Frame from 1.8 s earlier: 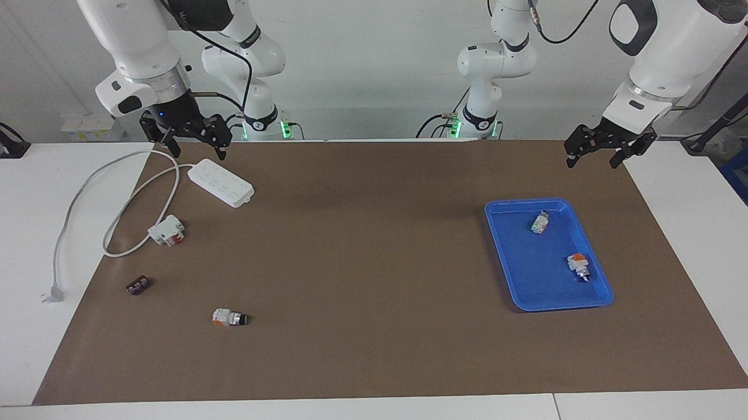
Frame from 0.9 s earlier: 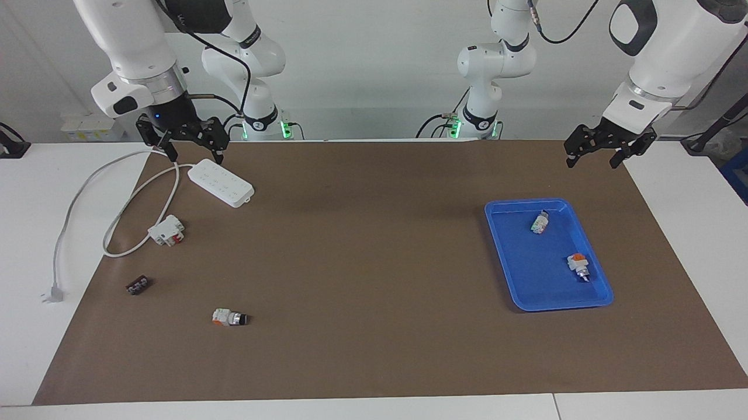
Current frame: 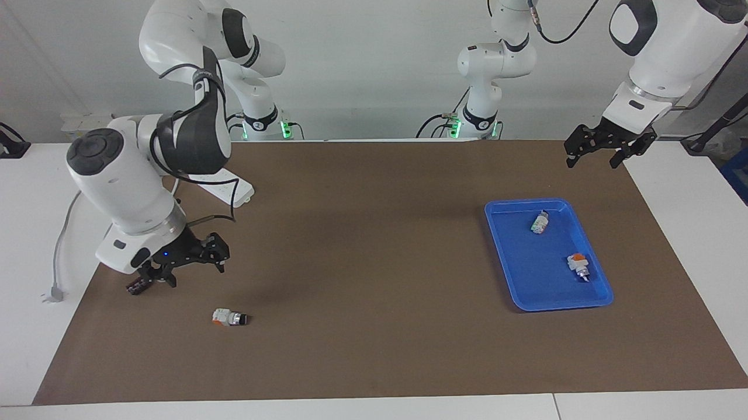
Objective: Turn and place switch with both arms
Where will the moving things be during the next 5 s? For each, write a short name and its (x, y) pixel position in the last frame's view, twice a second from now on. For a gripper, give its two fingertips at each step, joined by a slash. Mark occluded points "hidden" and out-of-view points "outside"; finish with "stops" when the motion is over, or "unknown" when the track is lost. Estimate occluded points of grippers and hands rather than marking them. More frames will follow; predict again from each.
small white and black rotary switch: (230, 317) (230, 317) (230, 317) (230, 317) (230, 317) (230, 314) (245, 279) (285, 229) (327, 184) (360, 164) (376, 162)
robot's right gripper: (177, 283)/(221, 270) (196, 314)/(231, 287) (210, 335)/(229, 299) (222, 334)/(233, 299) (220, 327)/(228, 297) (226, 321)/(230, 309) (235, 292)/(239, 280) (272, 233)/(274, 221) (322, 192)/(321, 181) (356, 173)/(355, 162) (373, 173)/(372, 163)

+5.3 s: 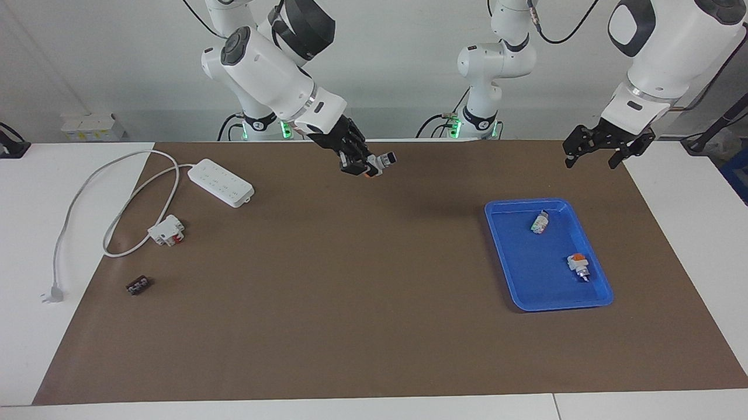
robot's left gripper: (571, 164)/(612, 164) (554, 162)/(595, 164) (463, 158)/(496, 161) (419, 151)/(433, 155) (391, 151)/(398, 152) (390, 153)/(395, 155) (387, 156)/(391, 157) stops

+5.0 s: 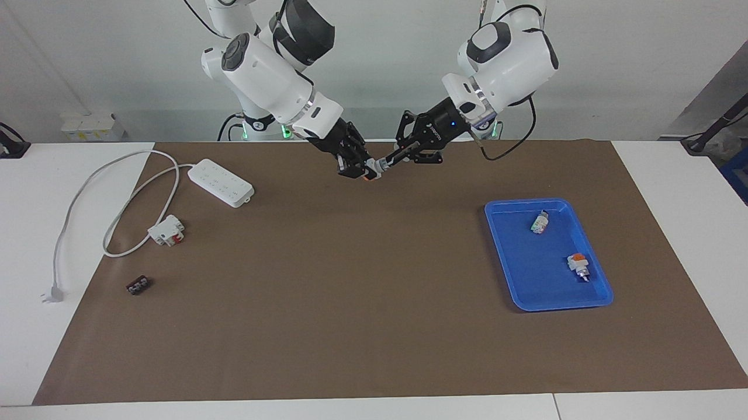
small white and black rotary switch: (379, 167) (379, 167) (379, 167) (386, 176) (432, 196) (491, 208) (526, 212) (516, 226) (510, 229) stops
robot's left gripper: (390, 158)/(393, 162) (390, 158)/(392, 162) (390, 158)/(392, 162) (388, 160)/(391, 164) (440, 184)/(443, 187) (516, 196)/(520, 198) (539, 194)/(543, 195) (541, 186)/(562, 189) (553, 157)/(589, 162) (556, 150)/(596, 155) (559, 152)/(600, 155)
robot's right gripper: (373, 177)/(373, 167) (373, 177)/(373, 166) (373, 177)/(373, 166) (369, 181)/(370, 154) (337, 197)/(345, 167) (283, 210)/(300, 182) (233, 212)/(266, 187) (209, 206)/(254, 193) (181, 190)/(226, 185) (176, 170)/(220, 169) (179, 166)/(220, 167)

